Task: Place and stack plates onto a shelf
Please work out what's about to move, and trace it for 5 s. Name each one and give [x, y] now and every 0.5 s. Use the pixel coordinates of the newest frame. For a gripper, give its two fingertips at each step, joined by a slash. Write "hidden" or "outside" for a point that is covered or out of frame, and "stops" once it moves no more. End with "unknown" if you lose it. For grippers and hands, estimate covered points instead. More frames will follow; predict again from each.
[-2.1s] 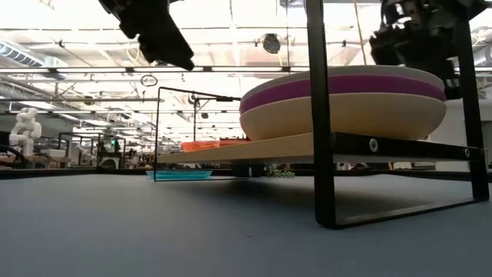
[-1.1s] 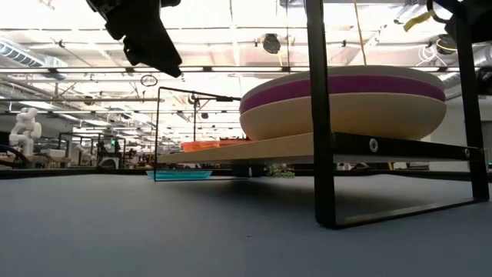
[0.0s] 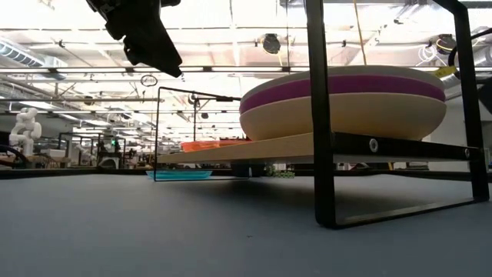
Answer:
pink plate: hidden hidden hidden hidden hidden hidden hidden hidden hidden [328, 20] [326, 46]
robot's left gripper: [181, 75]/[180, 64] [180, 76]/[180, 66] [180, 76]/[180, 67] [181, 77]/[181, 67] [181, 77]/[181, 67] [181, 76]/[181, 67] [181, 76]/[181, 67] [182, 76]/[184, 67] [183, 75]/[185, 65] [191, 72]/[195, 61] [192, 71]/[196, 61]
robot's right gripper: outside outside outside outside outside outside outside outside [381, 20]/[381, 20] [354, 58]/[354, 58] [345, 81]/[345, 81]

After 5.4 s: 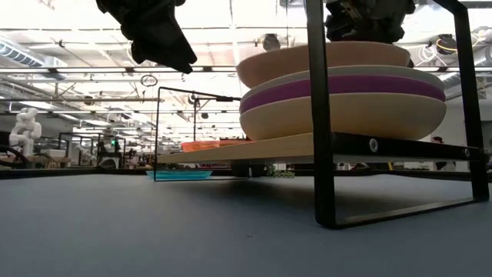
pink plate: [324, 68] [335, 71] [346, 74] [353, 77] [355, 80] stops
beige plate: [343, 118] [348, 115] [352, 113] [356, 112] stops
purple plate: [343, 102] [347, 97] [351, 91] [354, 90] [356, 94] stops
gray plate: [342, 92] [346, 88] [350, 84] [353, 83] [355, 86] stops
robot's left gripper: [192, 71]/[196, 61] [192, 71]/[196, 61] [192, 71]/[196, 61] [192, 71]/[196, 61] [192, 71]/[196, 61] [201, 63]/[207, 52] [192, 77]/[199, 72] [158, 105]/[169, 100] [139, 136]/[155, 129] [137, 159]/[153, 152] [138, 172]/[155, 163]
robot's right gripper: [350, 95]/[350, 95] [352, 107]/[352, 107] [370, 123]/[370, 123] [371, 132]/[371, 133] [363, 114]/[367, 119] [359, 65]/[365, 76] [364, 61]/[369, 72] [368, 72]/[374, 82] [373, 81]/[379, 91] [371, 81]/[376, 92] [363, 82]/[369, 92]

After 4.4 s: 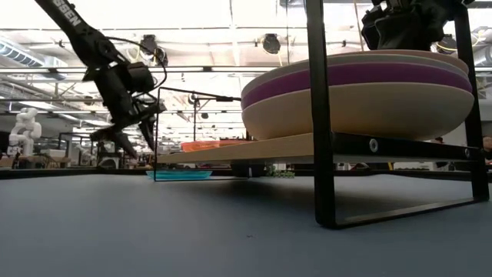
translucent blue plate: [179, 175] [179, 175] [179, 175] [179, 175] [179, 175] [179, 175] [183, 168] [187, 122] [188, 70] [190, 25] [194, 9]
robot's left gripper: [137, 156]/[154, 148] [139, 170]/[155, 161] [139, 176]/[155, 165] [144, 172]/[159, 161] [147, 176]/[158, 168] [147, 176]/[151, 173] [152, 170]/[152, 170] [163, 132]/[163, 132] [164, 87]/[164, 87] [169, 47]/[169, 47] [170, 29]/[170, 29]
robot's right gripper: [372, 81]/[378, 91] [363, 82]/[369, 92] stops

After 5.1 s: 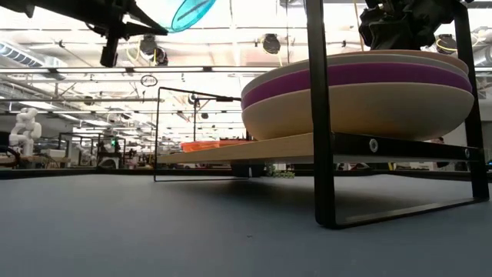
translucent blue plate: [194, 7] [207, 30] [218, 68] [222, 105] [224, 126] [225, 132] [224, 144] stops
robot's left gripper: [168, 30]/[168, 30] [174, 51]/[174, 51] [182, 87]/[182, 87] [182, 116]/[182, 116] [189, 131]/[189, 131] [188, 135]/[189, 134] [186, 140]/[192, 134] [196, 106]/[201, 98] [196, 70]/[200, 62] [195, 43]/[197, 35] [192, 25]/[192, 24]
robot's right gripper: [362, 83]/[368, 92] [362, 83]/[368, 92] [362, 83]/[368, 92] [362, 83]/[368, 92] [363, 83]/[368, 92] [363, 83]/[368, 92] [363, 83]/[368, 92] [362, 82]/[366, 91] [363, 85]/[363, 87] [351, 72]/[351, 72] [349, 29]/[349, 29]

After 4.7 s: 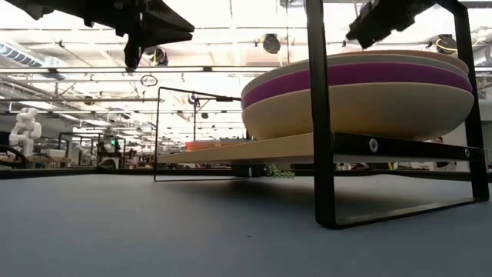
robot's left gripper: [193, 35]/[194, 27] [188, 29]/[189, 29] [176, 38]/[176, 38] [175, 26]/[175, 26] [166, 14]/[166, 14] [162, 50]/[162, 50] [138, 56]/[138, 56] [128, 39]/[128, 39] [132, 44]/[132, 44] [132, 55]/[132, 55] [125, 60]/[125, 60]
robot's right gripper: [345, 48]/[345, 48] [350, 24]/[350, 24] [338, 24]/[338, 24] [334, 15]/[334, 15] [340, 1]/[340, 1] [361, 10]/[361, 10] [371, 50]/[371, 50] [381, 68]/[381, 68] [384, 73]/[384, 73] [388, 93]/[388, 93] [392, 96]/[392, 96]

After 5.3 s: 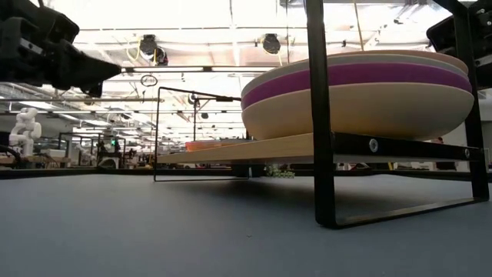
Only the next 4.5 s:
robot's left gripper: [119, 66]/[119, 66] [117, 75]/[117, 75] [118, 76]/[118, 76] [118, 76]/[118, 76] [117, 75]/[117, 75] [115, 73]/[115, 73] [110, 70]/[110, 70] stops
robot's right gripper: [393, 103]/[393, 103] [390, 97]/[390, 97] [389, 84]/[389, 84] [384, 91]/[384, 91] stops

